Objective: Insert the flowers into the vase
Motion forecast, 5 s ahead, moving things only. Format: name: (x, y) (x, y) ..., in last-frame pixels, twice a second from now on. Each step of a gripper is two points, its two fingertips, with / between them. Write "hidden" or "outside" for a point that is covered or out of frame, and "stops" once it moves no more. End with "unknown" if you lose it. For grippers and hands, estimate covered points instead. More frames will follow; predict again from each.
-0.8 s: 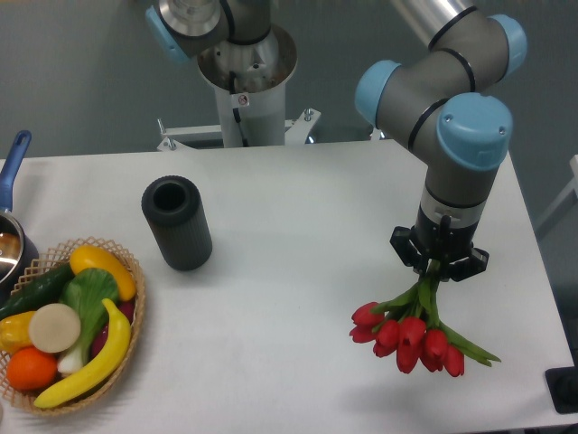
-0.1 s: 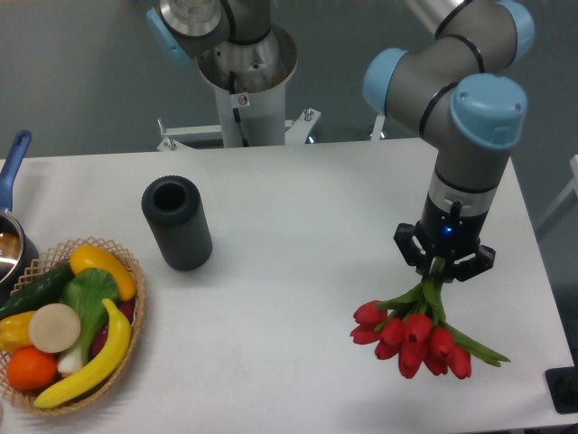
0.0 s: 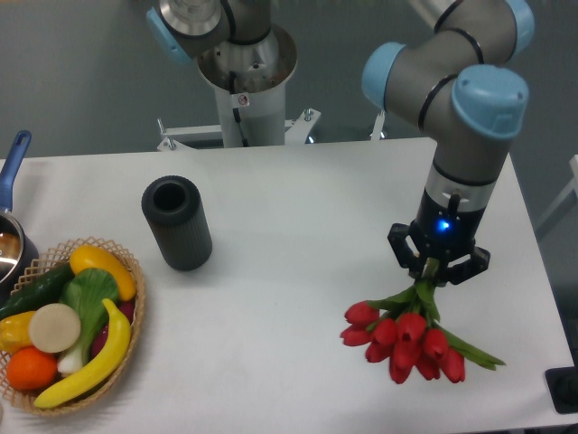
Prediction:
red tulip bouquet: (412, 329) (342, 289) (256, 180) (204, 113) (176, 83) (172, 93) (169, 107) (172, 136) (167, 163) (171, 182) (171, 183)
gripper: (426, 287)/(426, 287) (345, 285)/(345, 285) (252, 219)/(252, 219) (187, 150)/(187, 150) (160, 131)/(160, 131) (157, 138)/(157, 138) (157, 150)/(156, 148) (165, 173)/(163, 169) (169, 197)/(161, 187) (188, 212)/(156, 171) (192, 209)/(159, 169)

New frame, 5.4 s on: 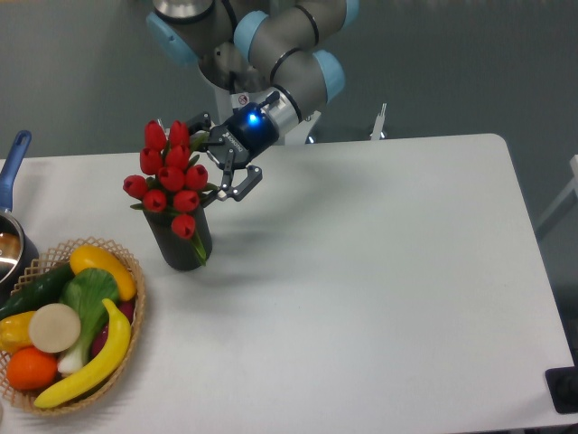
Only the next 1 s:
gripper: (201, 203)/(167, 164) (226, 189)/(188, 158) (316, 177)/(271, 159)

